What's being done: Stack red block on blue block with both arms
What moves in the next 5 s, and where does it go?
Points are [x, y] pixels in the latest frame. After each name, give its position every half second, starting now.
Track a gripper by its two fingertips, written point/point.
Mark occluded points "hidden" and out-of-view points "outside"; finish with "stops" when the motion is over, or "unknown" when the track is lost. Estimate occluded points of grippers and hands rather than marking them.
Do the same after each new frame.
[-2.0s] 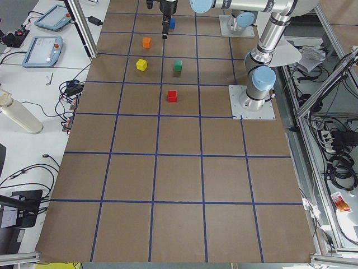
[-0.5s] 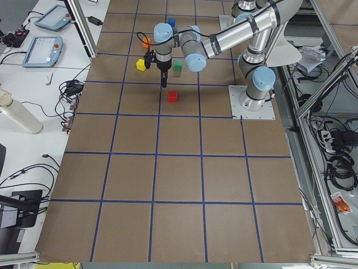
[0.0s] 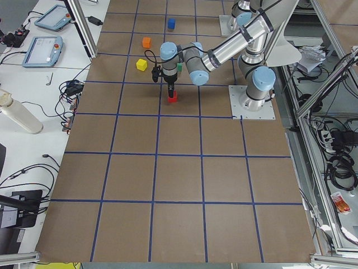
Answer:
red block: [172, 96] [171, 97] [170, 97] [169, 85] [168, 64] [167, 43] [169, 44] [171, 48] stops
robot's left gripper: [172, 97]/[172, 85] [173, 100]/[173, 88] [173, 99]/[173, 92] [165, 89]/[165, 83] [161, 61]/[161, 55] [167, 43]/[168, 37] [170, 45]/[170, 40] [172, 49]/[172, 43] [170, 46]/[171, 37] [163, 48]/[163, 38] [164, 48]/[164, 37]
robot's right gripper: outside outside outside outside outside outside outside outside outside [169, 3]/outside [170, 26]/[172, 19]

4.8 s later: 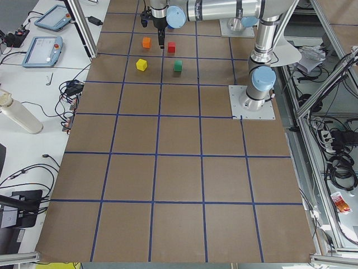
robot's left gripper: [162, 49]/[163, 38] [166, 49]/[167, 37] [171, 49]/[172, 37] stops
robot's right gripper: [169, 20]/[172, 13] [169, 38]/[172, 31] [169, 46]/[172, 39] [167, 49]/[169, 42] [165, 47]/[167, 43] [166, 32]/[167, 27] [166, 18]/[166, 14] [166, 16]/[167, 12] [167, 16]/[168, 13] stops

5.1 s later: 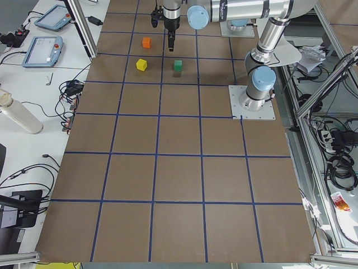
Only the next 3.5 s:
robot's left gripper: [171, 51]/[172, 39] [171, 51]/[172, 39] [172, 51]/[173, 39] [172, 51]/[173, 40] [171, 51]/[172, 39] [169, 47]/[170, 35] [164, 43]/[166, 31] [165, 43]/[167, 32]
robot's right gripper: [168, 18]/[169, 14] [168, 18]/[168, 14] [167, 18]/[168, 14] [167, 18]/[168, 12] [165, 9]/[166, 2] outside outside outside

